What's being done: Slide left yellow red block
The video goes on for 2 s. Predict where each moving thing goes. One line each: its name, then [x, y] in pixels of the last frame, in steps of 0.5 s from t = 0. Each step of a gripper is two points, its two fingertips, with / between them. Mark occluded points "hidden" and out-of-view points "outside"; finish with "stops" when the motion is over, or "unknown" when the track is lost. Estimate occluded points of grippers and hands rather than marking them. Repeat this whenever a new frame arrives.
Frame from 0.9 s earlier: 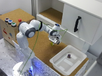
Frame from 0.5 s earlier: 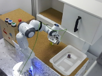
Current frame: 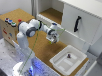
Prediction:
yellow red block: [51, 42] [49, 41] [46, 40] [44, 38] [42, 37]
gripper: [53, 41]/[52, 41] [51, 40]/[51, 40] [48, 39]/[48, 39] [46, 38]/[46, 38] [44, 36]/[44, 36]

